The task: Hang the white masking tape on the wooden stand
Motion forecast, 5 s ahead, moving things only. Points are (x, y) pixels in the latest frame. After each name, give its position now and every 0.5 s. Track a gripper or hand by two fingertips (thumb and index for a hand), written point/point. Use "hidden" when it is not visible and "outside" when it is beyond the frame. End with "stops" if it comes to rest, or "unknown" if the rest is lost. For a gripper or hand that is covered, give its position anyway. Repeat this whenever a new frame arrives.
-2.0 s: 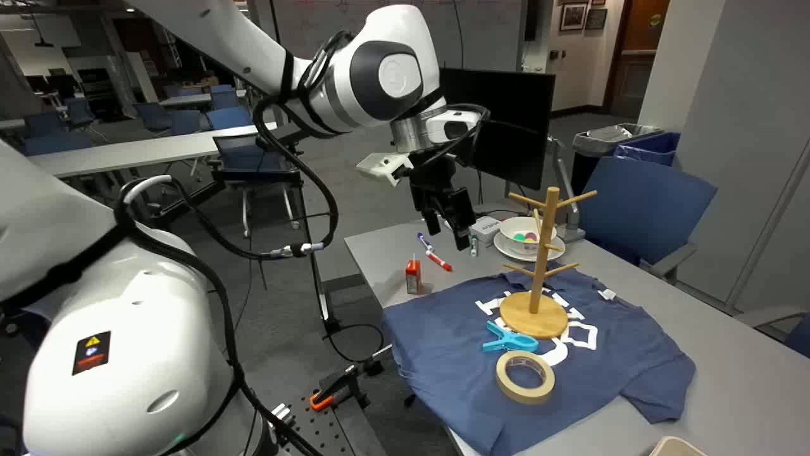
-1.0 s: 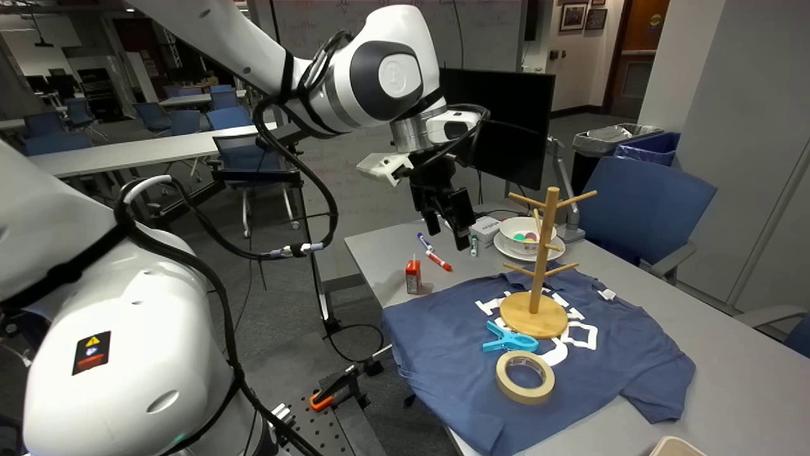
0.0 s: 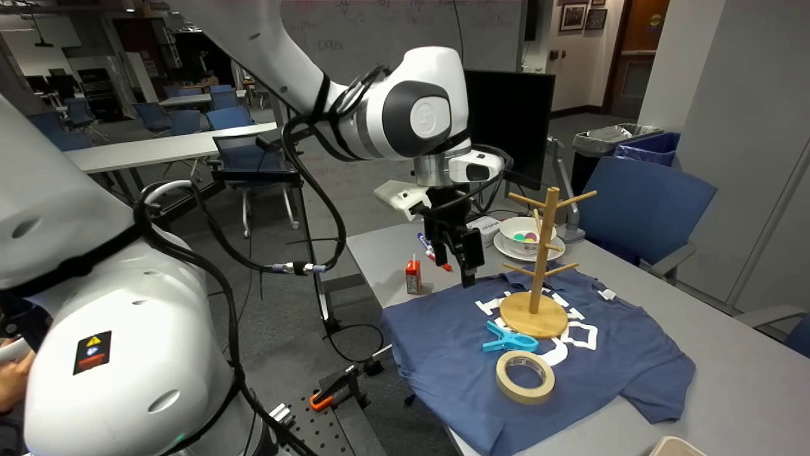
human hand: (22, 361)/(34, 353) outside (15, 353)/(28, 345) (17, 363)/(22, 382) (23, 357)/(26, 381) (25, 355)/(27, 379) (24, 358)/(27, 381) (27, 380)/(33, 395) (4, 403)/(30, 403) (12, 391)/(30, 405) (18, 398)/(32, 413)
gripper: (469, 284)/(444, 265) (473, 310)/(451, 286) (473, 316)/(453, 291) (485, 343)/(469, 313) (506, 376)/(493, 343) (537, 368)/(523, 337) (539, 367)/(525, 337) (525, 381)/(515, 348) (512, 410)/(507, 373) (524, 414)/(520, 376) (531, 420)/(527, 384)

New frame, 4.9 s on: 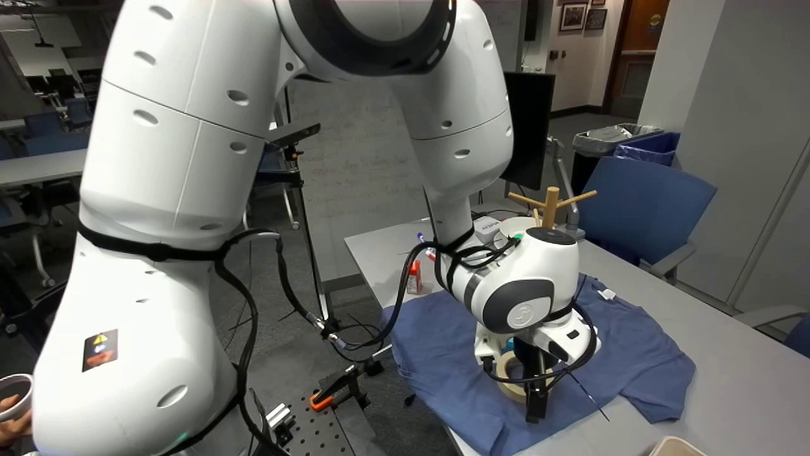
roll of white masking tape: (525, 376) (525, 376) (527, 379) (535, 379) (553, 370) (578, 354) (602, 338) (606, 297) (602, 249) (593, 200) (567, 183)
human hand: (18, 398)/(32, 413) (19, 397)/(32, 413) (8, 389)/(32, 396) (5, 369)/(21, 382) outside outside outside outside outside outside outside
gripper: (531, 419)/(527, 382) (530, 422)/(527, 390) (530, 407)/(528, 397) (535, 407)/(534, 398) (560, 396)/(557, 386) (588, 388)/(584, 378) (623, 368)/(616, 359) (632, 312)/(623, 304) (630, 264)/(620, 258) (621, 212)/(612, 207) (593, 189)/(584, 184)

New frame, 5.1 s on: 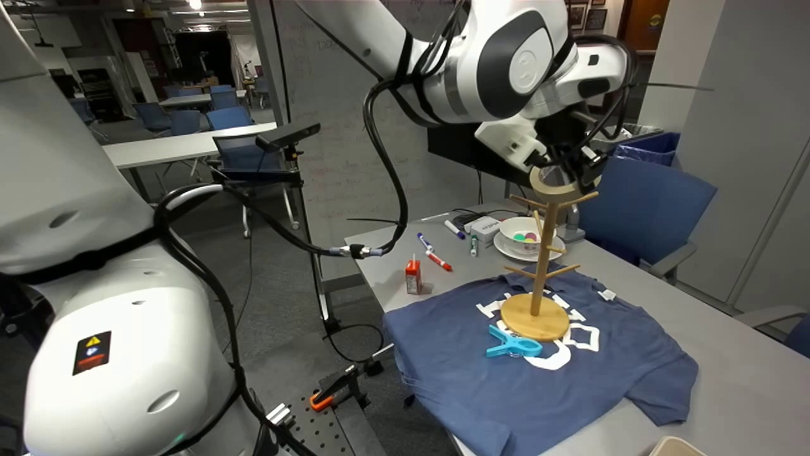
roll of white masking tape: (563, 181) (537, 185) (513, 182) (508, 197) (510, 206) (518, 212) (526, 218) (535, 219) stops
gripper: (589, 190)/(580, 185) (559, 196)/(552, 190) (532, 199)/(525, 193) (519, 220)/(513, 214) (523, 223)/(517, 217) (528, 232)/(513, 218) (532, 240)/(506, 215) (531, 247)/(502, 224) (559, 229)/(521, 211) (571, 200)/(530, 184) (574, 179)/(530, 165)

